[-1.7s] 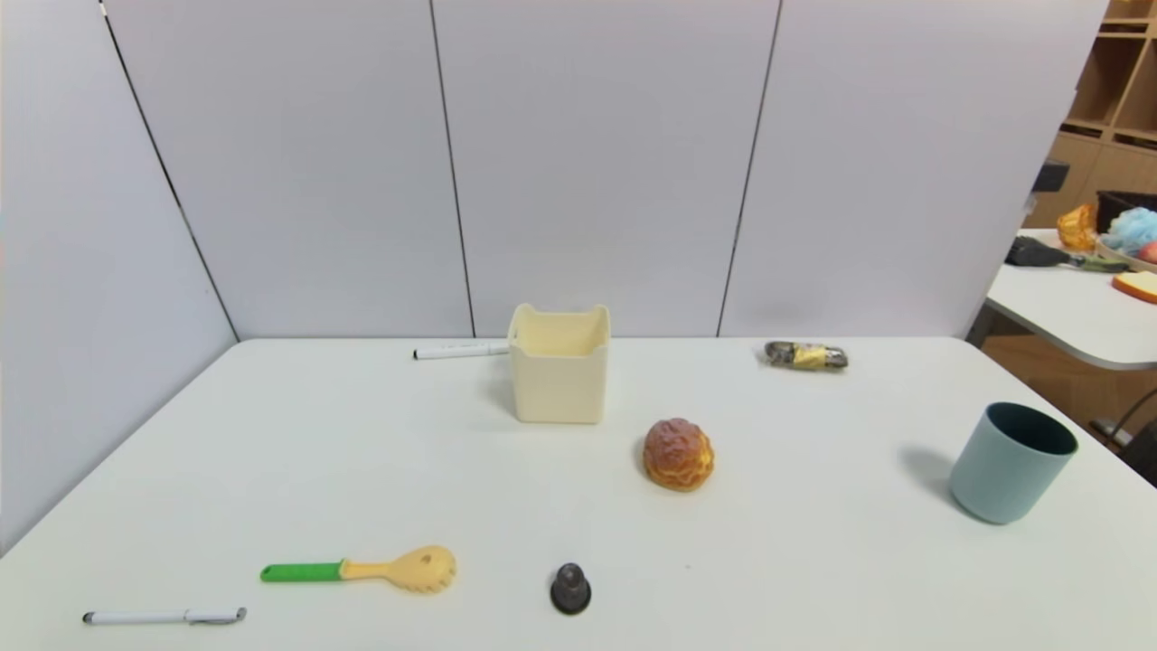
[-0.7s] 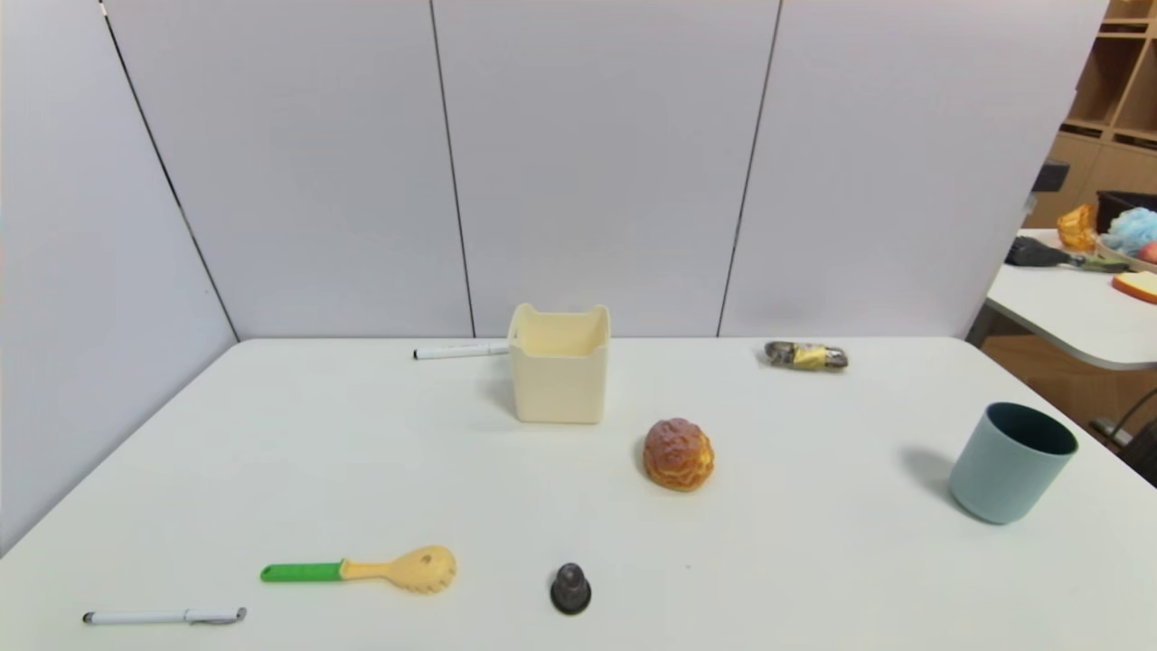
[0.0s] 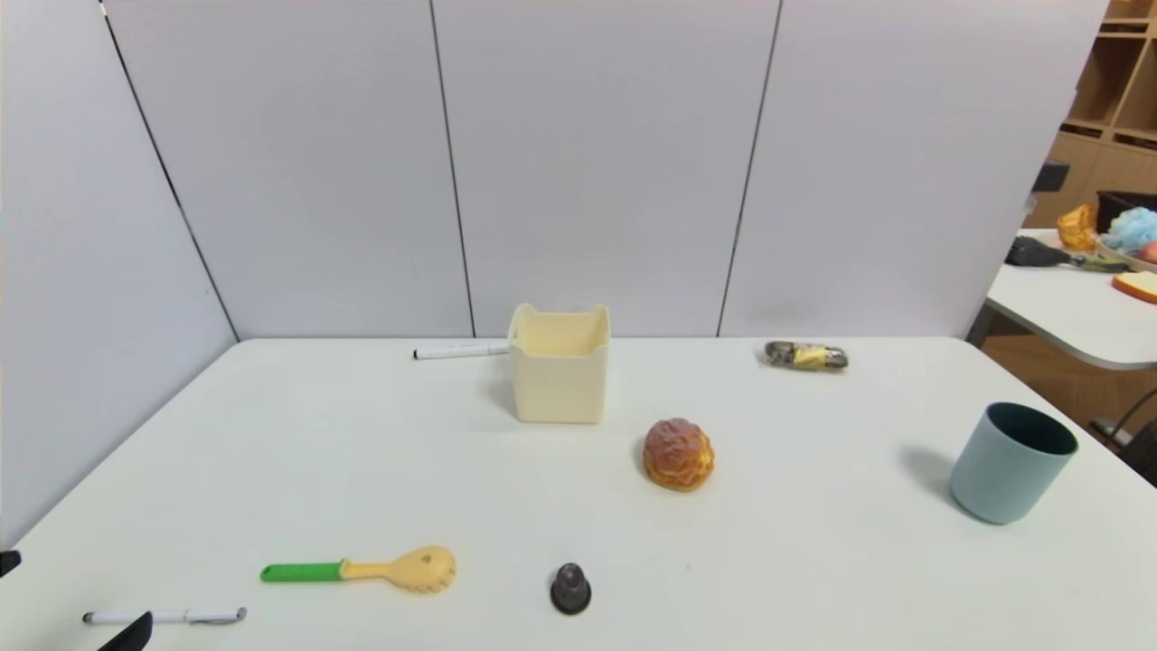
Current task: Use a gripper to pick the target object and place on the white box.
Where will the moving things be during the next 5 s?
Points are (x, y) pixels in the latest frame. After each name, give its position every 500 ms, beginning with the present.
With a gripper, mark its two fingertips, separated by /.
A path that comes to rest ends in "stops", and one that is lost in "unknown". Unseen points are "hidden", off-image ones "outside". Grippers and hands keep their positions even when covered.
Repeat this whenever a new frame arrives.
brown and orange cream puff: (678, 454) (678, 454) (678, 454) (678, 454) (678, 454) (678, 454) (678, 454) (680, 457) (685, 462) (681, 455) (655, 413)
black robot gripper: (18, 557)/(150, 613) (248, 466)/(323, 557) (428, 435)/(483, 529) (534, 426)/(582, 515) (614, 423)/(659, 504) (673, 421)/(716, 494) (685, 422)/(726, 490) (688, 431)/(722, 489) (689, 439)/(712, 478) (685, 429)/(708, 468) (658, 387)/(681, 422)

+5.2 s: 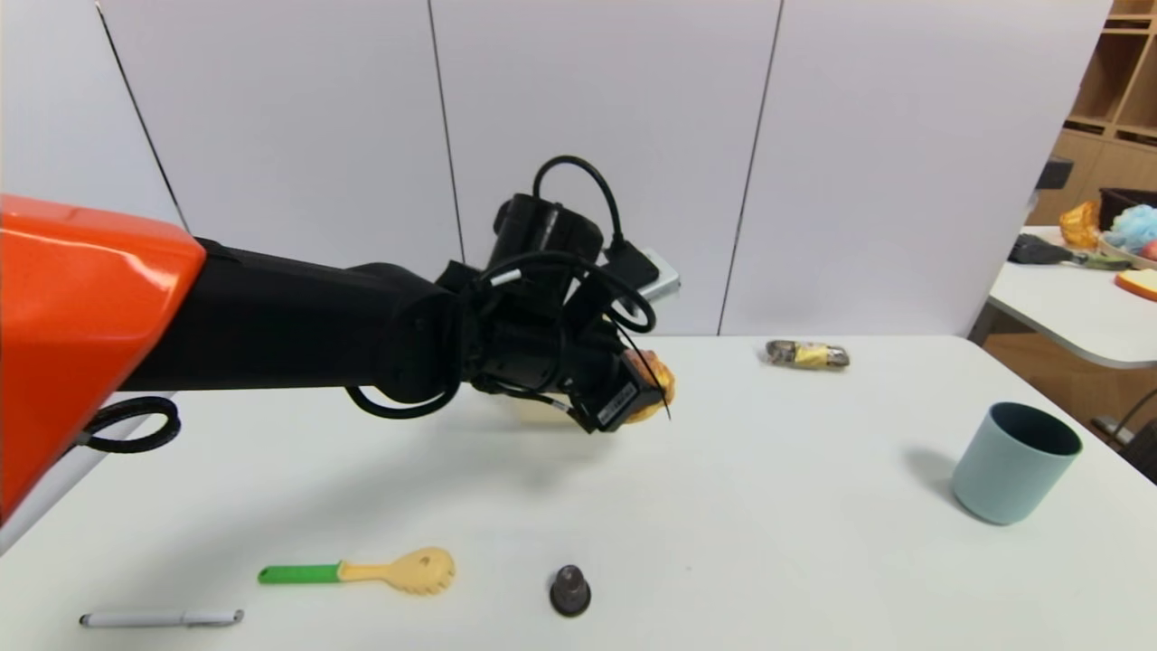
brown and orange cream puff: (640, 385) (597, 310) (569, 291) (569, 306) (569, 321) hidden hidden hidden hidden hidden hidden
black robot gripper: (642, 360)/(663, 392) (600, 288)/(622, 317) (573, 269)/(591, 293) (572, 284)/(590, 307) (572, 298)/(590, 322) (568, 301)/(591, 330) (563, 297)/(594, 335) (551, 276)/(588, 319) (500, 248)/(547, 297) (354, 285)/(422, 361) (156, 392)/(256, 485)

